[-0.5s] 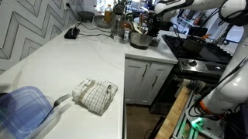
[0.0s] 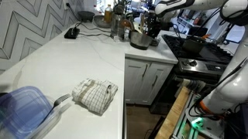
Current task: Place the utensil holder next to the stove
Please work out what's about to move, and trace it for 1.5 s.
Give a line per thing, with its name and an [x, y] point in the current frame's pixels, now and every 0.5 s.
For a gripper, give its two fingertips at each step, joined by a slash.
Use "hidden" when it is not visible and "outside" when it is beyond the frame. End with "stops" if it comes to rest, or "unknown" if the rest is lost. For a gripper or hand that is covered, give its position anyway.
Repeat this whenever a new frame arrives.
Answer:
gripper: [153, 39]/[149, 40] [157, 34]/[151, 35] [165, 30]/[158, 31] [177, 22]/[170, 24]

